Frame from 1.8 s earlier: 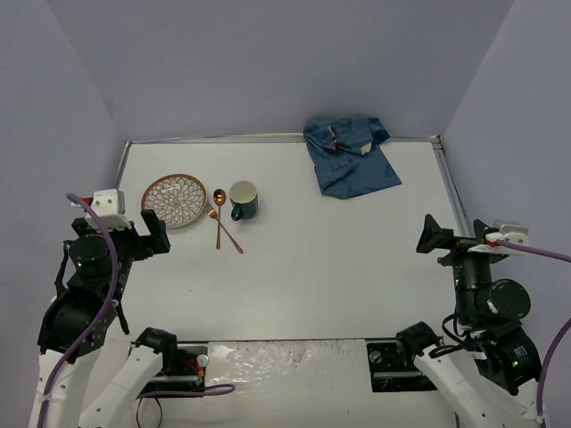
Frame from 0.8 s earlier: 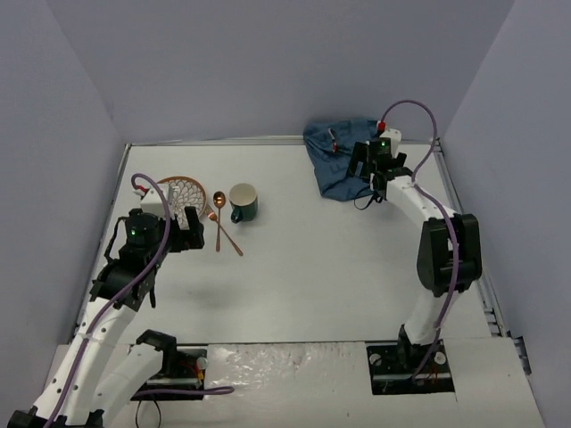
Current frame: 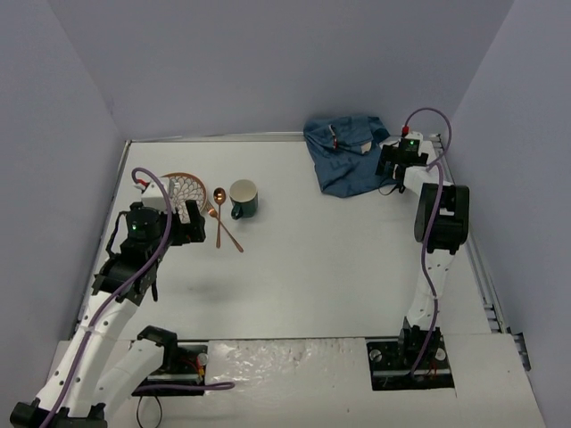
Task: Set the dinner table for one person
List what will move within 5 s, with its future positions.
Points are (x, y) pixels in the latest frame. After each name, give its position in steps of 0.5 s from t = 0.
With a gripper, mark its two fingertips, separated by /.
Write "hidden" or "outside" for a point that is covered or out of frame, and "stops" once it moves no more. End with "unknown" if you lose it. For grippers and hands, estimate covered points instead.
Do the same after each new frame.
blue lettered placemat: (350, 158) (350, 158) (350, 158) (346, 159) (343, 144) (354, 189) (359, 214) (359, 215) (358, 215) (352, 212) (351, 212)
dark green mug: (244, 200) (244, 200) (244, 200) (244, 200) (244, 200) (244, 200) (244, 200) (244, 200) (244, 200) (244, 200) (237, 213)
robot's left gripper: (168, 221)/(201, 219) (168, 221)/(201, 219) (168, 221)/(201, 219) (167, 221)/(201, 219) (176, 208)/(209, 207) (219, 220)/(249, 223) (278, 182)/(306, 186) (295, 188)/(320, 195) (310, 199)/(328, 205) (305, 201)/(305, 201) (286, 220)/(288, 219)
robot's right gripper: (382, 169)/(407, 173) (380, 170)/(404, 174) (381, 174)/(400, 177) (385, 176)/(385, 176) (372, 101)/(372, 101) (398, 230)/(398, 230) (400, 255)/(400, 255) (397, 257)/(397, 257) (396, 253)/(396, 253) (396, 243)/(396, 243) (424, 220)/(430, 226)

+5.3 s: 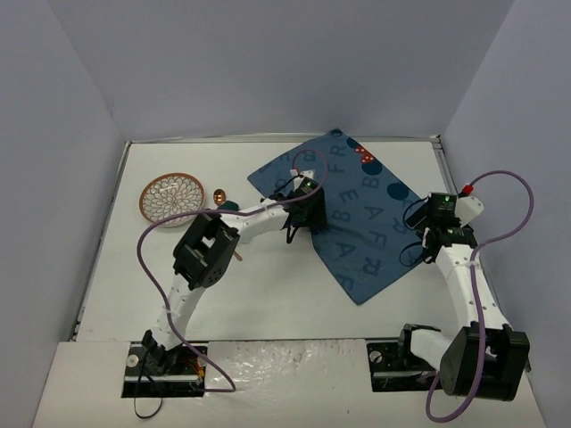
blue lettered placemat: (351, 212) (351, 213) (350, 215) (347, 218) stops
robot's left gripper: (311, 222)/(323, 220) (288, 181)/(314, 184) (273, 183)/(296, 189) (263, 200)/(287, 202) (262, 200)/(287, 202) (271, 195)/(296, 198) (273, 198)/(298, 201) (273, 193)/(298, 196) (237, 171)/(267, 167) (136, 225)/(154, 200) (148, 237)/(158, 214)
robot's right gripper: (417, 222)/(435, 239) (398, 216)/(418, 232) (381, 232)/(399, 247) (394, 239)/(407, 258) (404, 233)/(420, 252) (398, 224)/(414, 241) (410, 230)/(424, 248) (412, 231)/(427, 249) (391, 210)/(413, 223) (370, 211)/(395, 220) (363, 211)/(387, 219)

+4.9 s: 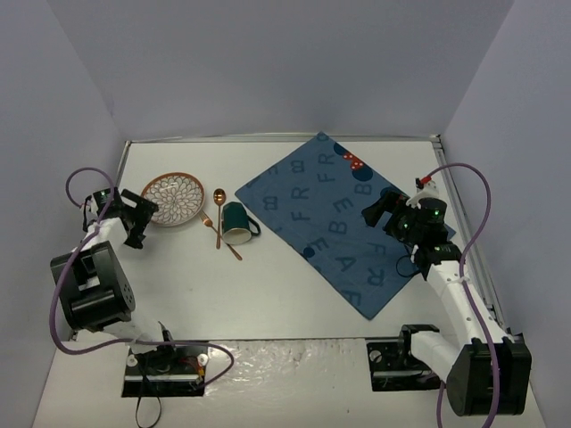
flower-patterned plate: (172, 200) (172, 199) (173, 191) (174, 166) (266, 179) (300, 187) (300, 190) (328, 194) (335, 197) (338, 201) (338, 205)
robot's left gripper: (144, 235)/(155, 212) (152, 220)/(157, 209) (154, 210)/(155, 210) (146, 172)/(146, 171) (239, 177)/(240, 177) (271, 183)/(271, 183) (272, 187)/(275, 185) (239, 192)/(265, 185) (175, 219)/(205, 213) (174, 225)/(205, 220) (175, 226)/(205, 220)
robot's right gripper: (364, 211)/(388, 219) (362, 210)/(387, 218) (361, 210)/(385, 217) (354, 205)/(377, 212) (321, 192)/(342, 196) (309, 194)/(326, 199) (325, 195)/(325, 196) (347, 206)/(348, 206) (355, 206)/(355, 206) (360, 206)/(360, 206) (357, 215)/(357, 216)

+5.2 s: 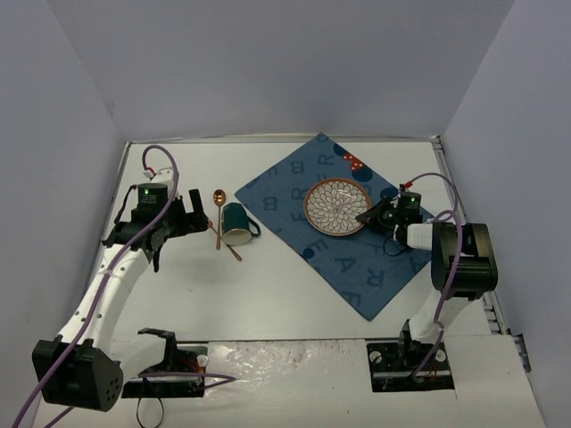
robot's left gripper: (175, 226)/(205, 220) (176, 226)/(207, 221) (185, 228)/(215, 224) (199, 237)/(227, 236) (208, 234)/(228, 233) (215, 235)/(230, 235) (226, 228)/(226, 228) (229, 204)/(229, 204) (231, 217)/(231, 217) (234, 220)/(234, 220) (235, 222)/(235, 222)
robot's right gripper: (358, 216)/(358, 216) (358, 207)/(370, 217) (350, 203)/(373, 209) (349, 210)/(373, 212) (342, 216)/(364, 216) (339, 218)/(361, 219) (338, 220)/(358, 220) (331, 223)/(352, 219) (284, 234)/(302, 218) (259, 247)/(270, 233) (258, 239)/(262, 234)

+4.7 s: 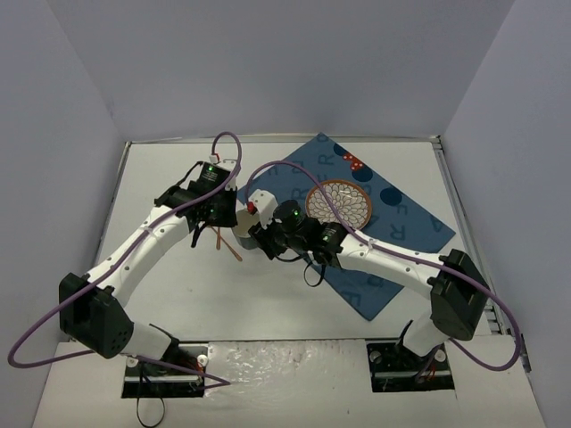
dark green mug: (247, 229) (251, 228) (277, 227) (347, 219) (426, 209) (426, 210) (427, 210) (428, 213) stops
robot's left gripper: (235, 221)/(235, 221) (235, 221)/(235, 221) (211, 208)/(243, 208) (183, 222)/(215, 218) (175, 229)/(208, 228) (171, 228)/(205, 230) (169, 228)/(204, 230) (169, 228)/(203, 230) (169, 228)/(203, 230) (170, 229)/(204, 230) (185, 238)/(216, 232)
robot's right gripper: (258, 243)/(266, 232) (259, 237)/(261, 235) (281, 245)/(283, 243) (371, 198)/(374, 198) (425, 217)/(428, 218) (426, 216)/(429, 216) (428, 214)/(431, 214) (428, 218)/(431, 218) (429, 220)/(437, 221) (425, 206)/(450, 212) (385, 188)/(416, 192)

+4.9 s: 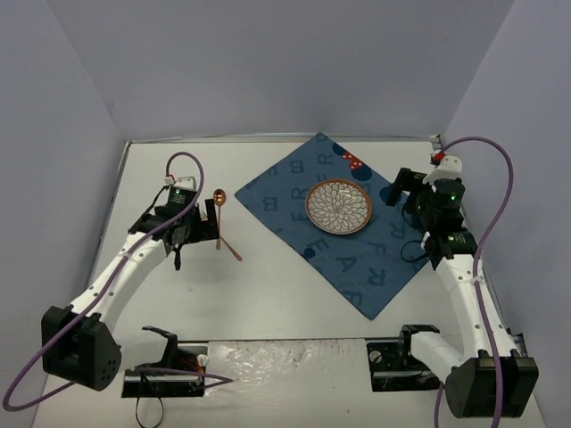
copper fork: (220, 236) (220, 236) (220, 236) (220, 236) (220, 236) (221, 236) (221, 235) (219, 236) (225, 207) (256, 180) (278, 172)
robot's left gripper: (181, 237)/(213, 233) (196, 235)/(219, 226) (208, 228)/(219, 221) (211, 228)/(218, 224) (218, 240)/(224, 236) (224, 243)/(229, 239) (226, 240)/(226, 240) (225, 241)/(225, 241) (222, 219)/(222, 219) (252, 180)/(252, 180) (275, 179)/(275, 179)
robot's right gripper: (392, 186)/(424, 190) (368, 198)/(398, 198) (356, 210)/(384, 208) (353, 214)/(382, 210) (352, 216)/(380, 213) (353, 218)/(381, 214) (352, 219)/(380, 214) (352, 219)/(380, 214) (353, 220)/(381, 216) (357, 219)/(386, 214) (360, 224)/(389, 220)

